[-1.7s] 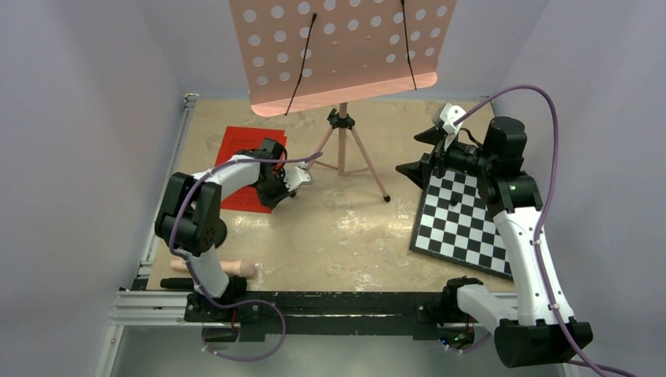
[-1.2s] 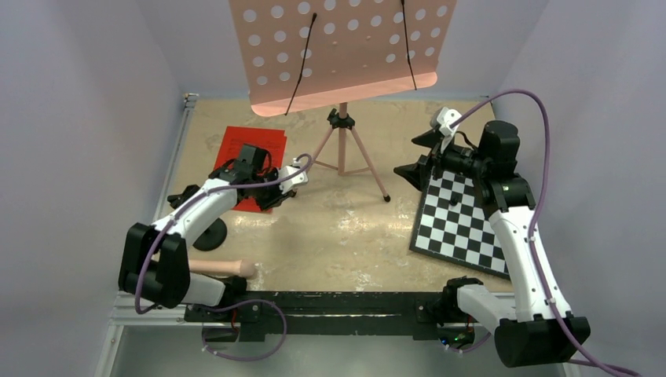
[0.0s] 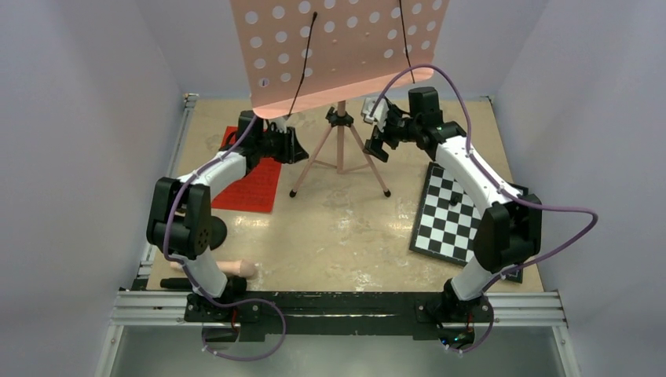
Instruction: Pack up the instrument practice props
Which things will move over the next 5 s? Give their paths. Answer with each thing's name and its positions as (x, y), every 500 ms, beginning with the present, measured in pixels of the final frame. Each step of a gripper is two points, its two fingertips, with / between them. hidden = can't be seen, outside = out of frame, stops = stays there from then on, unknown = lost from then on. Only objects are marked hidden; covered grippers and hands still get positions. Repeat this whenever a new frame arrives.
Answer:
pink tripod music stand: (339, 75) (337, 78) (340, 90) (342, 96) stops
robot's left gripper: (302, 154)/(308, 155) (308, 169)/(312, 172) (313, 190)/(316, 194) (319, 205)/(321, 209) (301, 190)/(306, 196) (304, 127)/(313, 133) (317, 130)/(321, 129) (325, 132)/(328, 131) (328, 135)/(329, 135) (328, 137)/(329, 136) (326, 140)/(326, 139)
robot's right gripper: (364, 151)/(372, 121) (371, 156)/(379, 127) (370, 175)/(374, 146) (367, 165)/(375, 137) (371, 163)/(380, 135) (381, 161)/(393, 130) (382, 169)/(395, 139) (383, 171)/(396, 141) (382, 173)/(395, 143) (380, 175)/(393, 146) (370, 167)/(383, 141)

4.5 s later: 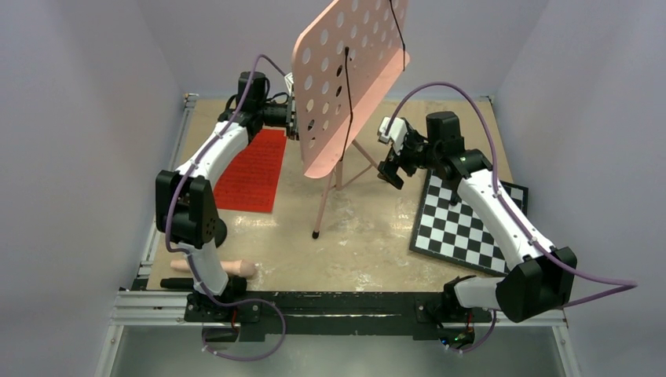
pink tripod music stand: (344, 99) (343, 98) (342, 97) (342, 97) (340, 98) (337, 98) (339, 98) (329, 92) (333, 89) (335, 95) (336, 100)
robot's left gripper: (328, 137)/(328, 136) (326, 140)/(326, 139) (325, 145)/(326, 140) (324, 148)/(325, 143) (323, 151)/(324, 145) (322, 153)/(323, 146) (323, 153)/(324, 147) (316, 143)/(317, 138) (295, 160)/(301, 162) (288, 168)/(291, 185) (296, 129)/(300, 144)
robot's right gripper: (379, 175)/(392, 146) (370, 167)/(383, 140) (367, 164)/(381, 139) (363, 160)/(377, 136) (355, 154)/(369, 132) (350, 155)/(362, 137) (349, 156)/(357, 143) (346, 156)/(346, 155) (352, 150)/(352, 147) (352, 159)/(352, 156) (354, 159)/(354, 156)

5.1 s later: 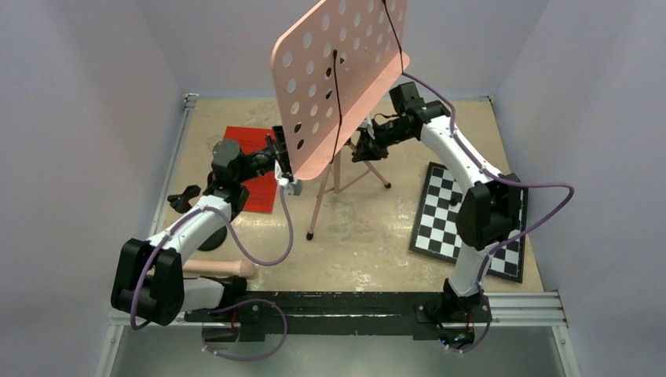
robot's left gripper: (305, 126)/(309, 139) (320, 136)/(320, 146) (324, 141)/(324, 150) (328, 136)/(328, 139) (324, 146)/(325, 150) (328, 141)/(328, 142) (315, 149)/(313, 149) (301, 135)/(311, 146) (319, 136)/(323, 140) stops

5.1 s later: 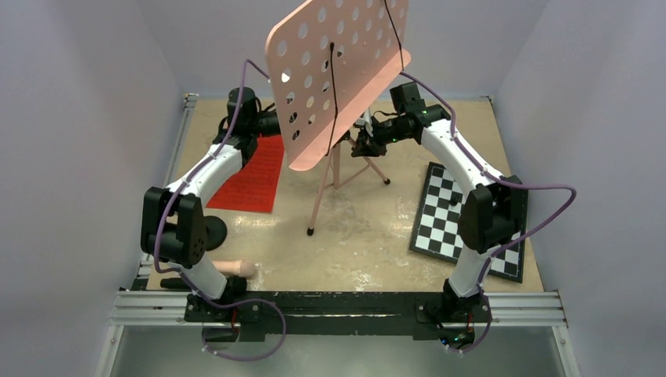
robot's left gripper: (325, 135)/(326, 134) (324, 140)/(324, 138) (318, 147)/(324, 134) (290, 134)/(302, 140) (298, 138)/(307, 165) (319, 128)/(323, 145) (323, 132)/(324, 136) (324, 139)/(325, 143) (325, 138)/(325, 138) (322, 140)/(322, 136) (293, 113)/(304, 122)

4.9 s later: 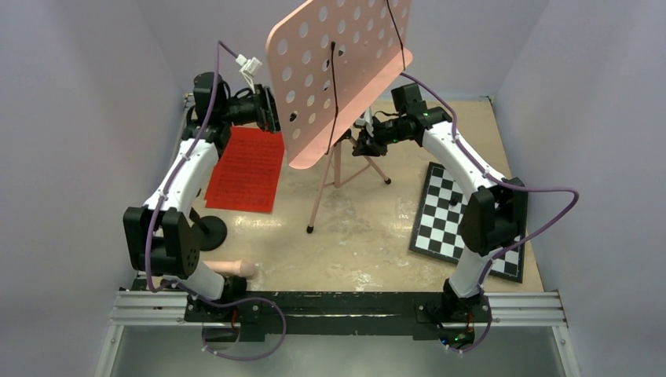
robot's left gripper: (296, 116)/(305, 121) (301, 123)/(309, 150) (310, 132)/(313, 153) (316, 129)/(318, 147) (323, 130)/(323, 148) (326, 130)/(324, 146) (322, 143)/(323, 157) (316, 154)/(323, 172) (307, 154)/(318, 164) (313, 139)/(325, 145) (316, 133)/(326, 138)

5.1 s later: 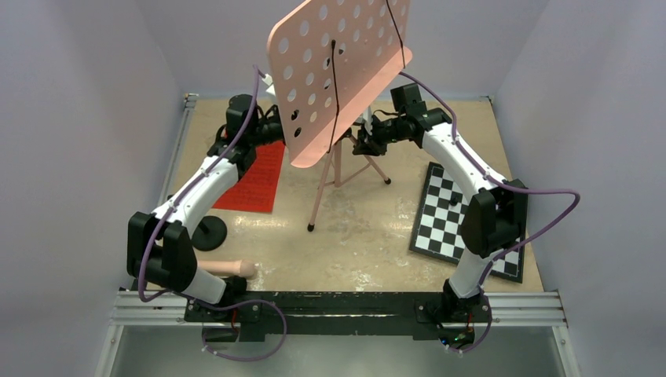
pink tripod music stand: (336, 92) (336, 92) (336, 92) (336, 92) (337, 92) (337, 92) (336, 88) (336, 79) (341, 82) (343, 104) (349, 127)
robot's left gripper: (316, 130)/(327, 135) (315, 124)/(326, 128) (311, 127)/(323, 129) (293, 141)/(306, 143) (306, 122)/(319, 138) (331, 111)/(342, 128) (340, 101)/(348, 114) (342, 97)/(345, 102) (351, 93)/(354, 95) (350, 125)/(353, 125) (355, 158)/(358, 156)
robot's right gripper: (354, 151)/(355, 148) (354, 151)/(355, 148) (354, 151)/(355, 148) (354, 152)/(354, 148) (353, 163)/(357, 151) (356, 169)/(362, 156) (360, 166)/(366, 158) (357, 165)/(358, 163) (370, 177)/(372, 176) (377, 200)/(379, 199) (370, 205)/(372, 205)

